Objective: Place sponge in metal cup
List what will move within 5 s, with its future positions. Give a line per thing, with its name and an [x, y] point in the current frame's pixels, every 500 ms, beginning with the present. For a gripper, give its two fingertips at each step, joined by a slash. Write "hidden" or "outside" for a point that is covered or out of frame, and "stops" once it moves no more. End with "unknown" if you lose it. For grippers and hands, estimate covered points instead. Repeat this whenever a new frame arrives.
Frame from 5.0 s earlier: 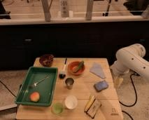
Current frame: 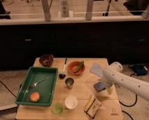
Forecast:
robot's right gripper: [110, 94]/[99, 81] [109, 93]/[99, 81] [110, 93]/[99, 81] [110, 93]/[99, 82] [111, 93]/[100, 82] [112, 93]/[100, 82] [112, 93]/[101, 82] [113, 92]/[101, 82] stops

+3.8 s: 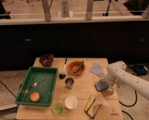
blue sponge: [102, 86] [102, 86] [102, 86] [100, 86] [98, 85] [96, 85] [93, 84] [91, 84] [88, 84] [86, 83] [84, 83]
robot's right gripper: [113, 92]/[101, 82] [113, 92]/[102, 82] [113, 91]/[101, 81] [112, 91]/[100, 81] [108, 90]/[99, 83] [104, 87]/[102, 85] [106, 84]/[105, 83] [104, 82]/[103, 81] [101, 81]/[100, 81] [97, 81]/[96, 80] [92, 80]/[91, 79]

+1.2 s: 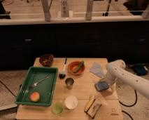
blue sponge: [102, 86] [99, 86] [97, 85] [95, 85] [92, 84] [90, 84] [87, 84] [85, 83] [83, 83] [80, 82] [78, 82]
robot's right gripper: [113, 91]/[101, 81] [111, 92]/[99, 81] [106, 89]/[100, 84] [104, 85]/[103, 85] [105, 83]/[105, 83] [104, 81]/[103, 81] [99, 81]/[98, 81] [95, 80]/[94, 80] [90, 79]/[89, 79] [84, 79]/[83, 79] [78, 80]/[77, 80]

